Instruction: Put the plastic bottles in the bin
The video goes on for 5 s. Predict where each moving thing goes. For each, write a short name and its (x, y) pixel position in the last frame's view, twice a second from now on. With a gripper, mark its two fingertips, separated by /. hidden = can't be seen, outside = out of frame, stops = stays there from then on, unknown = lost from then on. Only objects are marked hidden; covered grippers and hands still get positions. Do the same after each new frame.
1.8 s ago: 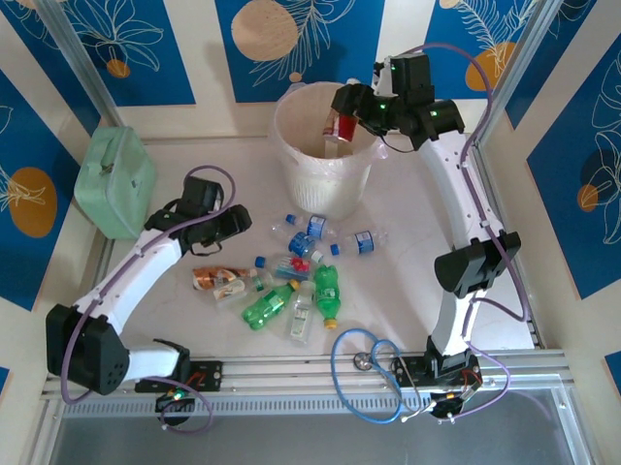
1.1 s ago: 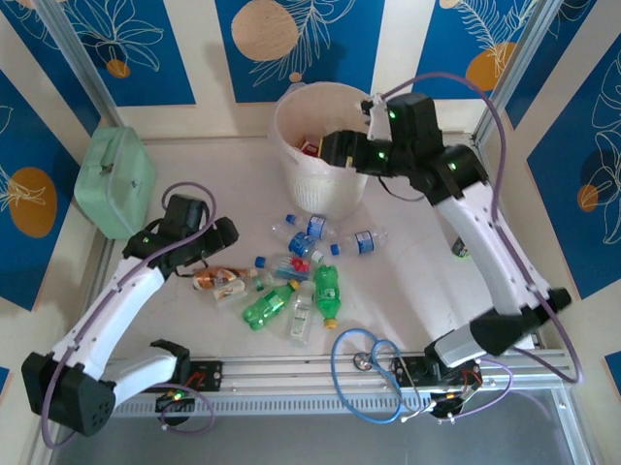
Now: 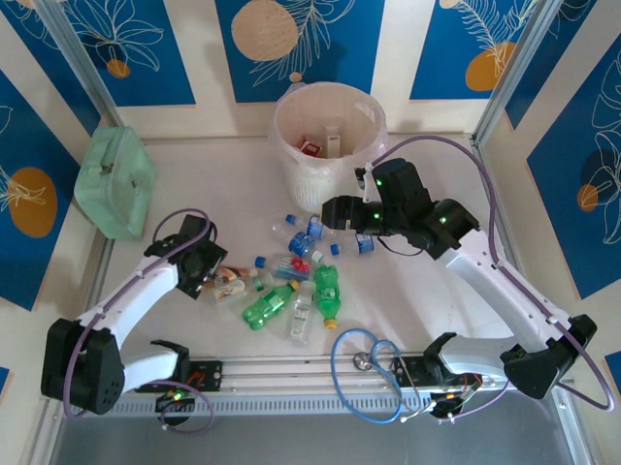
brown coffee bottle: (223, 278) (222, 276) (222, 273) (221, 266) (218, 241) (226, 210) (248, 189) (262, 183) (265, 184) (267, 179) (293, 133)
green bottle with yellow cap: (269, 305) (268, 310) (268, 315) (268, 319) stops
robot's left gripper: (198, 285)/(216, 258) (202, 287)/(219, 263) (206, 284)/(219, 264) (204, 275)/(217, 256) (200, 250)/(211, 233) (200, 211)/(212, 195) (234, 179)/(243, 165) (253, 180)/(261, 166) (257, 182)/(264, 168) (255, 188)/(268, 166) (215, 167)/(245, 154)
robot's right gripper: (325, 214)/(349, 217) (325, 219)/(348, 222) (327, 219)/(351, 222) (328, 219)/(352, 222) (335, 218)/(359, 221) (350, 221)/(373, 226) (300, 219)/(323, 221) (280, 210)/(300, 213) (275, 209)/(290, 211) (278, 210)/(287, 211) (301, 163)/(310, 165)

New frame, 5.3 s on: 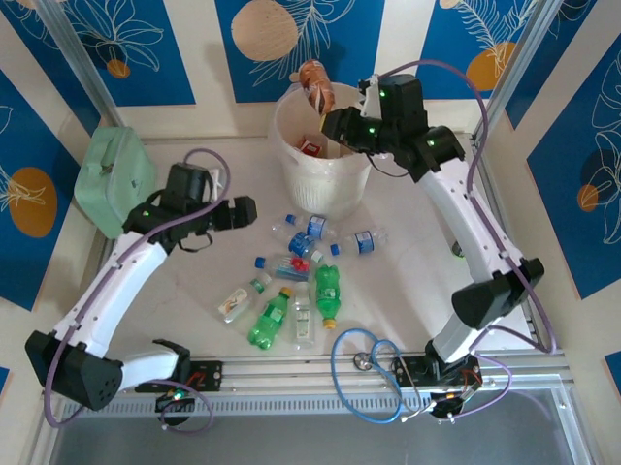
brown coffee bottle: (317, 90) (328, 154) stops
clear bottle with green neck band: (243, 297) (243, 297) (241, 297) (240, 296) (240, 290) (243, 282) (276, 221) (304, 228) (306, 230) (310, 218) (320, 178)
robot's left gripper: (220, 215)/(252, 210) (225, 254)/(258, 256) (225, 282)/(257, 286) (215, 304)/(249, 308) (219, 300)/(245, 303) (227, 291)/(246, 292) (274, 225)/(290, 230) (301, 231)/(311, 238) (304, 235)/(313, 241) (299, 229)/(316, 241) (249, 208)/(282, 220)
robot's right gripper: (323, 127)/(332, 131) (329, 127)/(348, 136) (344, 178)/(363, 185) (345, 188)/(364, 196) (344, 190)/(364, 197) (346, 190)/(366, 198) (333, 189)/(350, 197) (316, 191)/(332, 197) (309, 192)/(323, 196) (312, 195)/(322, 197) (339, 136)/(349, 141)

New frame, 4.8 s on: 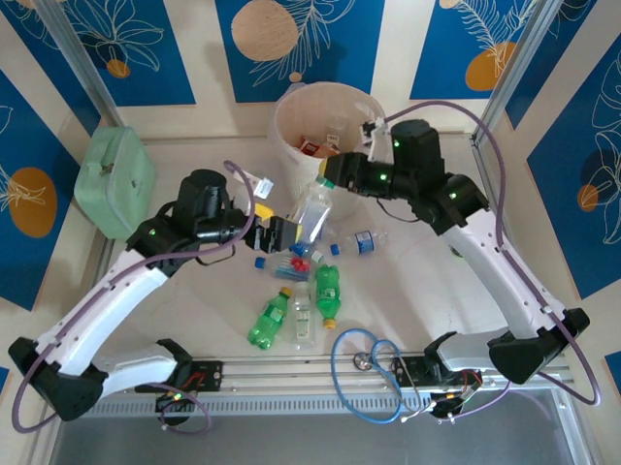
clear bottle with green neck band: (313, 205) (329, 138) (332, 135) (339, 155) stops
green bottle with yellow cap: (271, 320) (271, 320) (271, 320) (271, 320) (271, 320) (265, 315) (265, 303) (276, 272) (299, 245) (301, 246) (306, 238)
robot's left gripper: (274, 213)/(300, 228) (240, 227)/(272, 237) (239, 254)/(272, 261) (244, 275)/(276, 281) (254, 302)/(283, 312) (251, 311)/(275, 320) (252, 312)/(270, 319) (267, 266)/(285, 275) (285, 249)/(303, 260) (287, 248)/(305, 260) (282, 242)/(313, 260)
robot's right gripper: (324, 168)/(334, 172) (351, 102)/(361, 108) (348, 84)/(363, 97) (354, 103)/(370, 116) (353, 151)/(369, 160) (364, 158)/(380, 168) (369, 167)/(385, 177) (351, 182)/(366, 191) (316, 203)/(332, 210) (305, 211)/(319, 216) (310, 210)/(318, 213)

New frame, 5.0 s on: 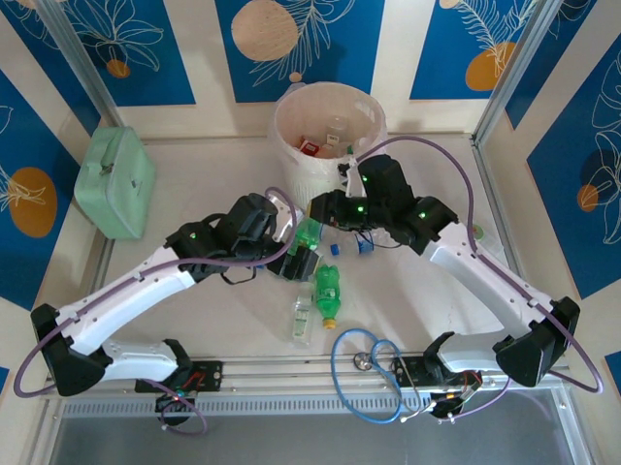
green bottle with yellow cap: (306, 238) (322, 166) (329, 117) (322, 132) (318, 139) stops
clear bottle with white label: (302, 316) (302, 316) (302, 316) (302, 316) (302, 316) (303, 316) (305, 315) (303, 302) (309, 273) (315, 255) (315, 255)
green bottle with yellow cap: (328, 294) (328, 294) (328, 294) (328, 294) (328, 294) (328, 294) (334, 295) (356, 298) (369, 299) (376, 300) (376, 300)
robot's left gripper: (282, 242)/(313, 260) (266, 236)/(300, 251) (262, 254)/(295, 267) (261, 265)/(294, 278) (268, 283)/(300, 298) (284, 309)/(315, 328) (288, 320)/(310, 334) (286, 313)/(305, 324) (292, 271)/(311, 283) (304, 267)/(322, 281) (303, 264)/(320, 278)
robot's right gripper: (310, 211)/(318, 213) (353, 124)/(360, 128) (352, 84)/(360, 92) (342, 79)/(356, 93) (370, 141)/(384, 153) (383, 179)/(399, 190) (398, 185)/(412, 198) (399, 188)/(412, 200) (365, 206)/(376, 218) (329, 220)/(343, 230) (321, 221)/(335, 228)

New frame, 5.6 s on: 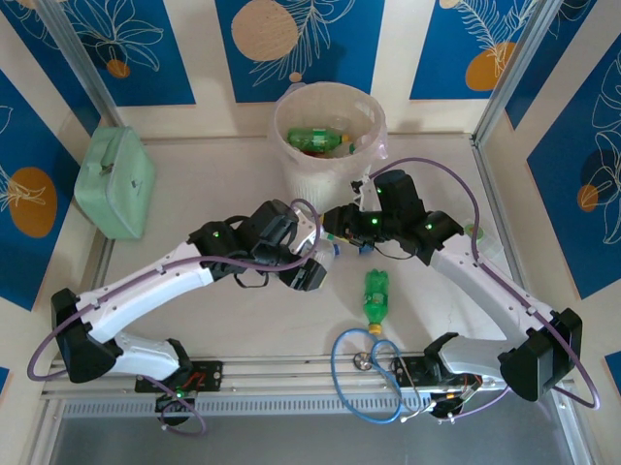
clear bottle with green neck band: (340, 154) (340, 154) (340, 154) (340, 154) (345, 146) (352, 138) stops
clear bottle with white label: (316, 255) (321, 229) (339, 148) (343, 116) (323, 124) (302, 132) (293, 136) stops
robot's left gripper: (301, 260)/(321, 275) (281, 237)/(313, 253) (255, 226)/(291, 230) (247, 236)/(282, 235) (246, 235)/(281, 235) (249, 236)/(282, 237) (253, 238)/(285, 239) (254, 239)/(285, 240) (255, 245)/(286, 246) (253, 251)/(284, 252) (247, 254)/(279, 254)
robot's right gripper: (321, 226)/(330, 230) (335, 193)/(344, 199) (365, 109)/(371, 117) (364, 88)/(370, 98) (340, 86)/(353, 102) (362, 123)/(376, 134) (364, 252)/(387, 260) (367, 283)/(393, 295) (367, 292)/(392, 302) (364, 294)/(385, 303) (363, 293)/(381, 300)

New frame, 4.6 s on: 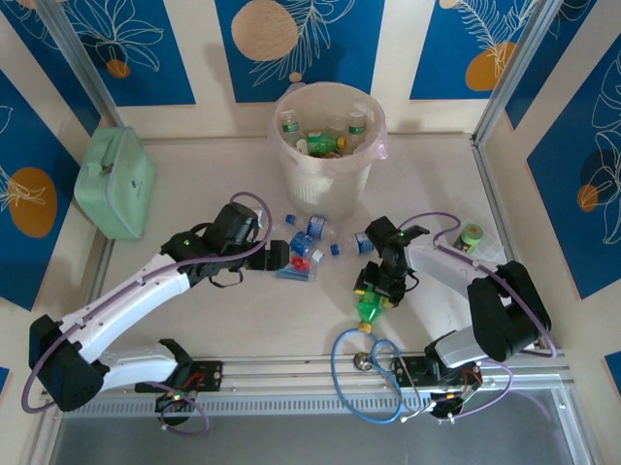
green bottle with yellow cap: (373, 300) (371, 297) (365, 264) (360, 186) (346, 117) (339, 107) (318, 144) stops
robot's left gripper: (252, 252)/(283, 253) (246, 254)/(278, 254) (236, 251)/(269, 247) (229, 243)/(262, 235) (227, 249)/(260, 241) (226, 255)/(258, 245) (228, 257)/(259, 248) (236, 252)/(265, 247) (239, 257)/(267, 249) stops
robot's right gripper: (363, 294)/(384, 302) (364, 291)/(381, 298) (359, 258)/(375, 265) (354, 183)/(367, 189) (342, 105)/(355, 114) (338, 93)/(354, 106) (336, 94)/(359, 111) (365, 136)/(387, 150) (371, 224)/(392, 241) (372, 238)/(390, 256) (368, 230)/(385, 250)

